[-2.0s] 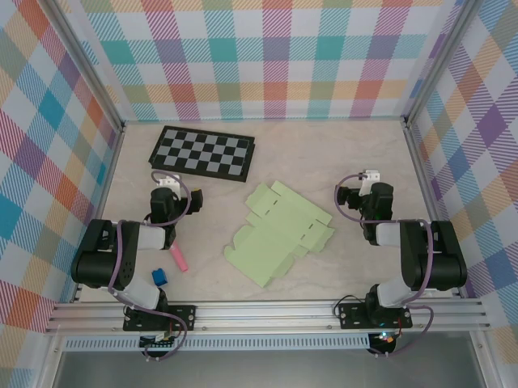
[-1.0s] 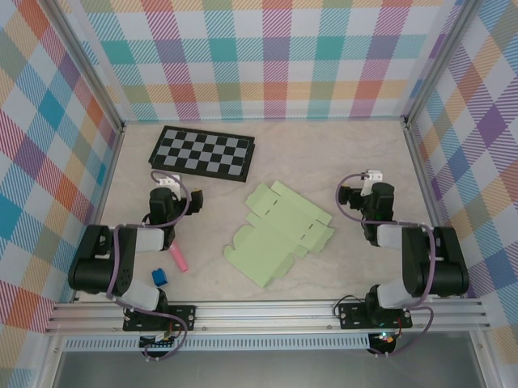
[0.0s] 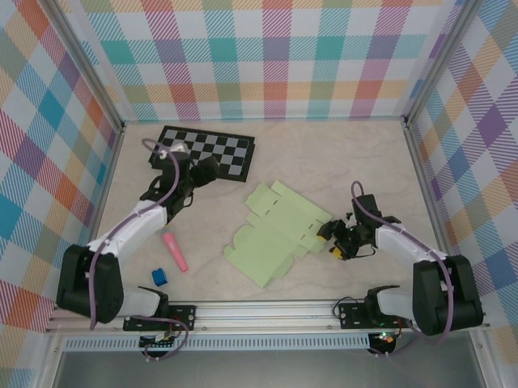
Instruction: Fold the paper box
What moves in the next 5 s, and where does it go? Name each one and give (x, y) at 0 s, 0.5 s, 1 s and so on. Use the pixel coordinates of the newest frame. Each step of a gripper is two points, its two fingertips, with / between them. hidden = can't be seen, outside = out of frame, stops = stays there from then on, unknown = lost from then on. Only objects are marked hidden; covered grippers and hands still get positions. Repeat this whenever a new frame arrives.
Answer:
light green paper box: (278, 233) (284, 223) (290, 211) (300, 212) (306, 208) (305, 207) (306, 204) (308, 196) stops
robot's left gripper: (186, 174)/(212, 164) (221, 191)/(244, 189) (232, 189)/(253, 192) (238, 196)/(255, 200) (251, 209)/(267, 212) (256, 204)/(266, 206) (262, 201)/(262, 201) (263, 191)/(263, 191) stops
robot's right gripper: (319, 237)/(330, 250) (327, 220)/(327, 220) (318, 184)/(318, 184) (320, 178)/(320, 177) (326, 173)/(327, 173) (327, 174)/(327, 174) (328, 181)/(340, 177) (320, 176)/(335, 167) (278, 209)/(293, 192) (276, 211)/(291, 196) (279, 205)/(293, 192)

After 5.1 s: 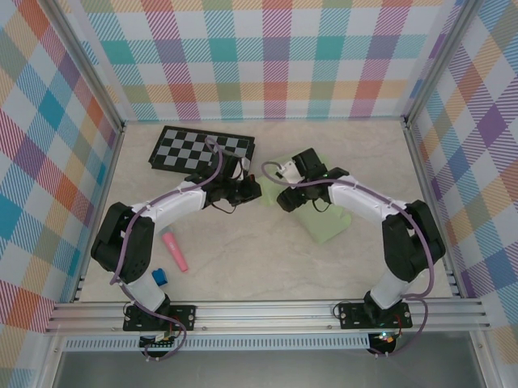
light green paper box: (308, 196) (307, 203) (306, 204) (305, 201) (301, 194) (300, 193) (299, 192) (302, 194) (306, 198) (309, 203) (309, 215)
robot's left gripper: (260, 193)/(260, 193) (258, 198)/(258, 198) (254, 204)/(258, 204) (229, 172)/(243, 168) (245, 180)/(256, 180) (233, 181)/(245, 188) (247, 177)/(257, 187) (259, 181)/(264, 187) (264, 182)/(267, 186) (274, 188)/(275, 190) (274, 190)/(275, 191)
robot's right gripper: (283, 201)/(297, 188) (288, 206)/(297, 199) (287, 214)/(290, 212) (287, 214)/(287, 214) (285, 211)/(286, 211) (291, 208)/(291, 208) (288, 210)/(288, 209) (287, 211)/(287, 211) (286, 212)/(286, 212) (286, 212)/(291, 206) (290, 207)/(299, 198)

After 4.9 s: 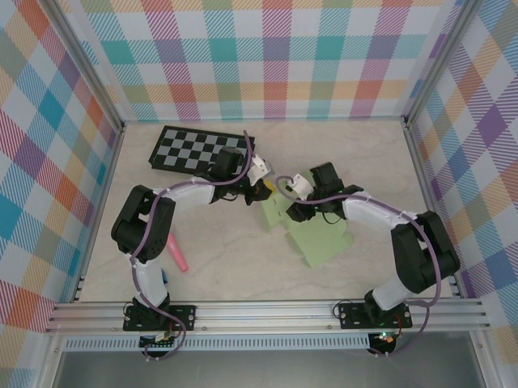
light green paper box: (309, 215) (308, 215) (314, 222) (320, 229) (324, 234) (324, 234) (326, 234) (326, 232) (326, 232) (328, 242) (316, 222)
robot's left gripper: (275, 191)/(275, 192) (274, 190)/(275, 191) (276, 191)/(278, 196) (278, 194)/(280, 199) (280, 196)/(281, 201) (262, 205)/(271, 210) (271, 226)/(284, 223) (262, 236)/(275, 232) (270, 243)/(279, 239) (277, 241)/(277, 241) (269, 221)/(269, 221)
robot's right gripper: (289, 211)/(297, 201) (295, 187)/(306, 191) (293, 163)/(303, 181) (295, 178)/(303, 195) (295, 192)/(297, 196) (296, 180)/(307, 197) (300, 176)/(312, 193) (303, 176)/(315, 193) (305, 179)/(317, 196) (306, 181)/(318, 198) (301, 179)/(312, 199)

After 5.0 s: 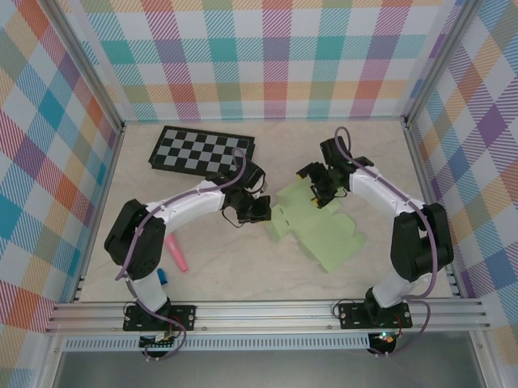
light green paper box: (316, 222) (303, 213) (296, 215) (298, 212) (302, 207) (305, 202) (307, 198) (298, 192) (299, 192) (301, 196) (302, 201)
robot's left gripper: (269, 220)/(269, 220) (256, 207)/(256, 207) (249, 199)/(249, 199) (250, 197)/(250, 197) (249, 200)/(261, 200) (236, 196)/(254, 200) (239, 206)/(257, 210) (237, 207)/(255, 211) (239, 205)/(256, 199) (251, 206)/(258, 202) (254, 197)/(254, 197)
robot's right gripper: (300, 179)/(312, 199) (288, 169)/(298, 189) (277, 170)/(284, 185) (282, 179)/(284, 182) (283, 175)/(285, 179) (285, 168)/(287, 174) (281, 167)/(284, 174) (282, 168)/(286, 178) (282, 170)/(287, 180) (283, 169)/(288, 178) (282, 166)/(288, 179)

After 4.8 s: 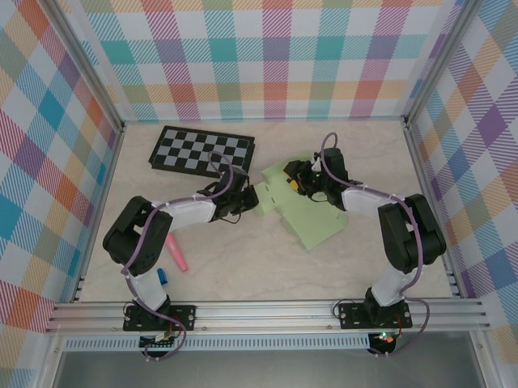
light green paper box: (303, 200) (300, 203) (299, 199) (298, 195) (300, 194) (303, 194) (307, 193) (309, 192) stops
robot's left gripper: (255, 200)/(255, 200) (258, 192)/(258, 192) (256, 187)/(256, 187) (256, 185)/(256, 185) (255, 186)/(255, 186) (252, 195)/(270, 201) (242, 185)/(264, 203) (248, 189)/(262, 209) (259, 182)/(272, 202) (249, 182)/(259, 205) (258, 180)/(267, 201)
robot's right gripper: (283, 170)/(288, 179) (281, 156)/(286, 171) (285, 159)/(289, 170) (286, 159)/(287, 164) (286, 162)/(286, 163) (289, 167)/(289, 167) (289, 168)/(289, 168) (293, 170)/(293, 170) stops

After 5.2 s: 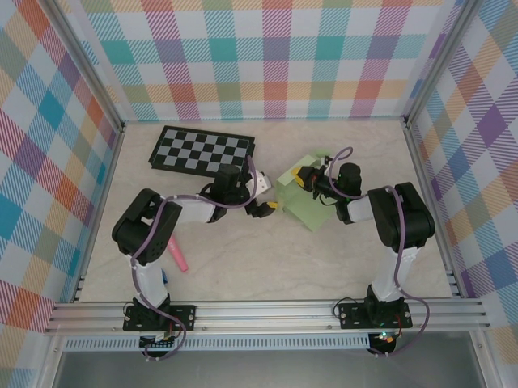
robot's left gripper: (267, 183)/(275, 203) (273, 183)/(282, 202) (269, 180)/(278, 202) (270, 189)/(280, 211) (272, 186)/(284, 205) (276, 187)/(288, 207) (281, 184)/(292, 205) (281, 192)/(291, 211) (276, 194)/(282, 216) (277, 191)/(282, 213) (280, 192)/(285, 212)

